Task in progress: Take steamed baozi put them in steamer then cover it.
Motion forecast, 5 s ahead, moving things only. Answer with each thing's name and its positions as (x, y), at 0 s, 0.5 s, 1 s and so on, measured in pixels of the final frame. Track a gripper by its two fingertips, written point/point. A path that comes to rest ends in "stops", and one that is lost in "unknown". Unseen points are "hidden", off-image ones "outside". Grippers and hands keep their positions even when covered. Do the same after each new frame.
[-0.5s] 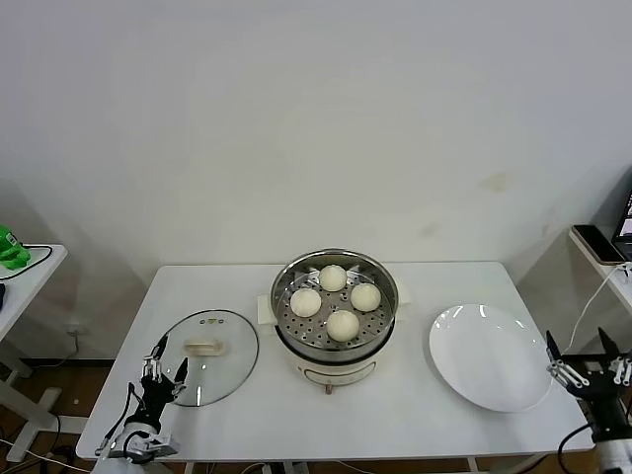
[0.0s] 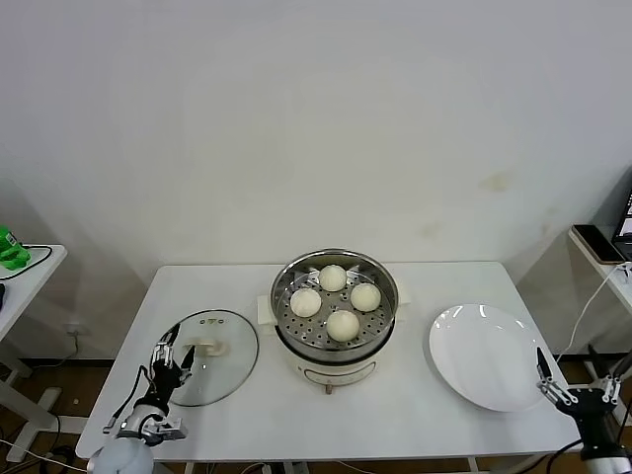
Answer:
glass lid with cream handle: (205, 357) (205, 357) (205, 357) (205, 357) (202, 354) (187, 336) (175, 301) (203, 277) (245, 275) (281, 281) (318, 288)
robot's left gripper: (179, 325)/(195, 348) (190, 322)/(204, 346) (194, 318)/(207, 341) (199, 326)/(204, 336) (203, 331)/(204, 333) (178, 312)/(180, 314) (153, 268)/(155, 270) (186, 244)/(188, 246) (250, 237)/(251, 240) (298, 248)/(298, 250) (321, 253)/(321, 256)
robot's right gripper: (584, 346)/(535, 347) (583, 352)/(535, 352) (584, 354)/(535, 355) (583, 355)/(535, 355) (578, 354)/(530, 354) (564, 353)/(518, 355) (550, 354)/(505, 357) (537, 357)/(492, 360) (526, 357)/(482, 361) (519, 359)/(476, 363) (516, 360)/(472, 363)

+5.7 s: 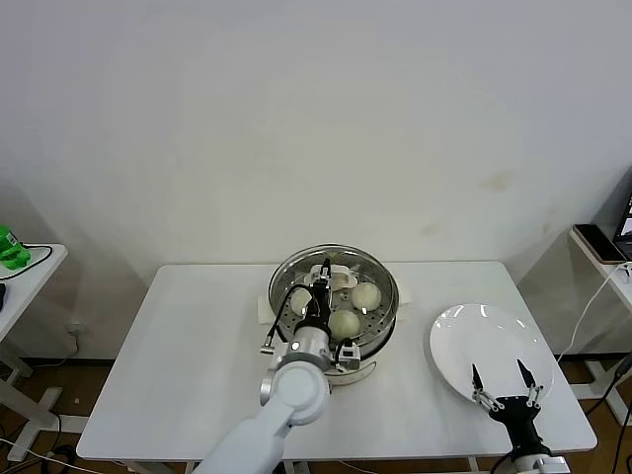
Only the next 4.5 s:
robot's left gripper: (332, 259)/(332, 261) (334, 262)/(334, 264) (336, 262)/(337, 265) (338, 263)/(338, 265) (335, 255)/(336, 272) (332, 254)/(335, 282) (320, 256)/(326, 286) (271, 258)/(291, 287) (188, 301)/(231, 320) (148, 350)/(197, 352)

